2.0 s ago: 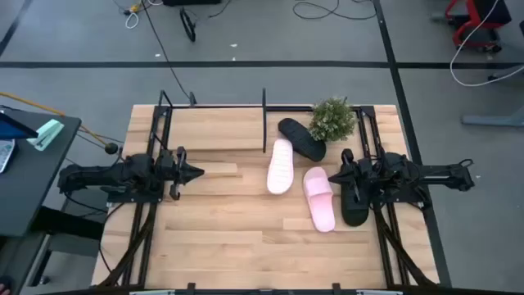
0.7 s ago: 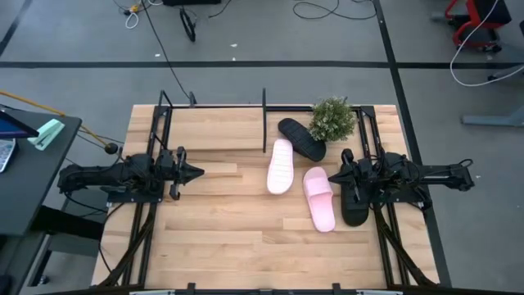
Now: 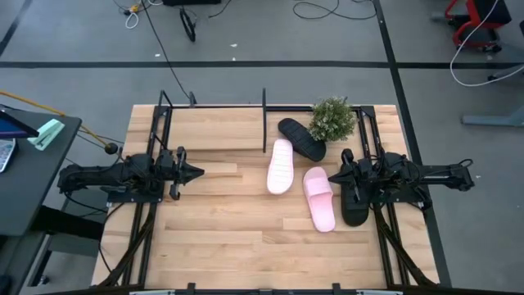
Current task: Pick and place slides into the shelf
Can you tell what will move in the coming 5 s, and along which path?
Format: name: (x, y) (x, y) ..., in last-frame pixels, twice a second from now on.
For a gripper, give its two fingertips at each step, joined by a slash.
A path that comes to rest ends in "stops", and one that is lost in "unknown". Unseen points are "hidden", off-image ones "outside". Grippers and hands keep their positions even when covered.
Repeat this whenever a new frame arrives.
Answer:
robot's left gripper: (204, 171)/(204, 173) (204, 172)/(204, 173) (204, 172)/(204, 173) (204, 172)/(204, 173) (204, 172)/(204, 173) (204, 171)/(204, 173) (193, 156)/(193, 157) (200, 148)/(200, 149) (221, 128)/(221, 130) (226, 115)/(226, 115) (231, 117)/(231, 118)
robot's right gripper: (328, 180)/(328, 180) (328, 180)/(328, 180) (328, 180)/(328, 180) (328, 180)/(328, 180) (328, 180)/(328, 180) (328, 180)/(328, 180) (329, 176)/(329, 175) (347, 149)/(347, 148) (347, 125)/(347, 124) (331, 119)/(331, 118) (325, 128)/(325, 127)

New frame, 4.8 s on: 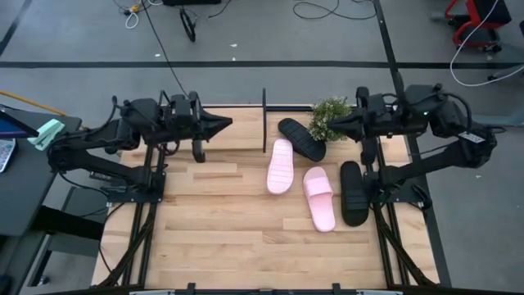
robot's left gripper: (230, 119)/(230, 120) (230, 114)/(230, 114) (230, 113)/(231, 116) (248, 129)/(248, 129) (252, 131)/(252, 132) (252, 132)/(252, 133) (252, 132)/(252, 132) (251, 133)/(251, 135) stops
robot's right gripper: (325, 127)/(325, 126) (325, 128)/(325, 127) (324, 131)/(324, 130) (334, 145)/(334, 145) (339, 163)/(340, 163) (344, 176)/(344, 175) (352, 181)/(352, 180) (354, 193)/(355, 191) (348, 195)/(351, 186) (351, 200)/(353, 192) (352, 197)/(352, 196)

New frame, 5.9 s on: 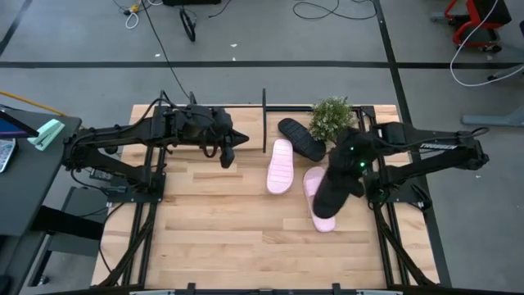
black slide sandal: (332, 189) (291, 185) (261, 160) (246, 140) (236, 132) (235, 128) (239, 126) (245, 127) stops
robot's left gripper: (247, 138)/(247, 139) (240, 153)/(240, 153) (227, 155)/(227, 156) (202, 145)/(202, 146) (193, 143)/(194, 145) (194, 141)/(195, 142) (200, 135)/(200, 136) stops
robot's right gripper: (332, 190)/(332, 189) (293, 185)/(293, 184) (261, 154)/(260, 154) (245, 133)/(245, 132) (233, 130)/(233, 130) (233, 128)/(233, 128) (241, 131)/(240, 131) (245, 133)/(245, 133) (243, 136)/(243, 135) (241, 134)/(241, 131) (242, 134)/(241, 128)

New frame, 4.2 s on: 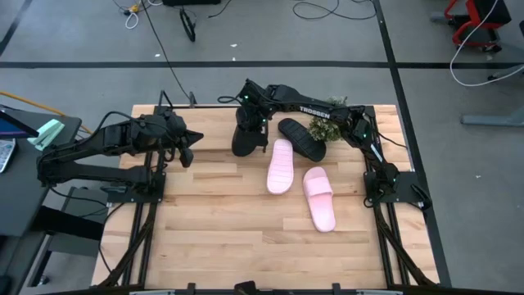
robot's right gripper: (243, 136)/(242, 135) (242, 135)/(241, 129) (242, 134)/(242, 128) (246, 134)/(246, 133) (248, 136)/(248, 136) (249, 134)/(249, 133) (249, 139)/(248, 132) (253, 137)/(253, 136) (246, 135)/(246, 135) (248, 142)/(248, 141) (264, 144)/(264, 142)

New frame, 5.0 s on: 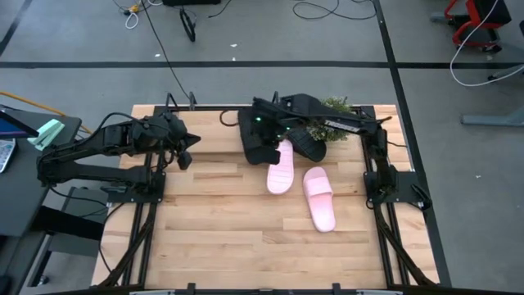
robot's left gripper: (200, 138)/(200, 139) (201, 141)/(201, 141) (203, 142)/(203, 143) (207, 138)/(208, 139) (208, 138)/(208, 139) (208, 138)/(208, 139) (210, 141)/(211, 142) (221, 147)/(222, 148) stops
robot's right gripper: (264, 144)/(264, 142) (308, 156)/(309, 154) (325, 165)/(327, 165) (326, 159)/(330, 162) (322, 150)/(330, 159) (322, 149)/(326, 157) (320, 146)/(323, 153) (318, 145)/(323, 152) (318, 149)/(319, 150) (311, 153)/(312, 154) (306, 156)/(307, 157)

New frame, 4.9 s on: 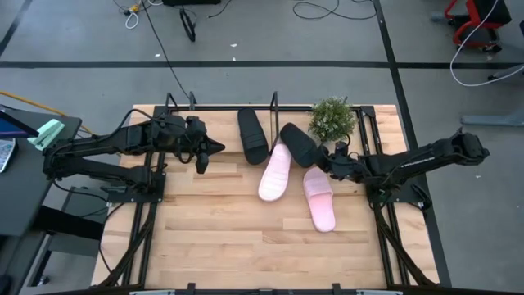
black slide sandal: (300, 145) (307, 141) (288, 126) (268, 111) (252, 113) (245, 116) (240, 120) (237, 125) stops
robot's left gripper: (224, 147)/(224, 148) (224, 147)/(224, 148) (224, 147)/(224, 147) (223, 144)/(224, 145) (219, 142)/(220, 143) (216, 140)/(216, 141) (219, 135)/(220, 138) (225, 131)/(226, 142) (230, 129)/(232, 144) (236, 126)/(237, 141) (244, 130)/(244, 144)
robot's right gripper: (307, 156)/(308, 157) (311, 149)/(313, 149) (313, 128)/(315, 127) (286, 128)/(288, 125) (264, 127)/(265, 124) (261, 130)/(262, 128) (253, 133)/(254, 131) (249, 138)/(250, 135) stops

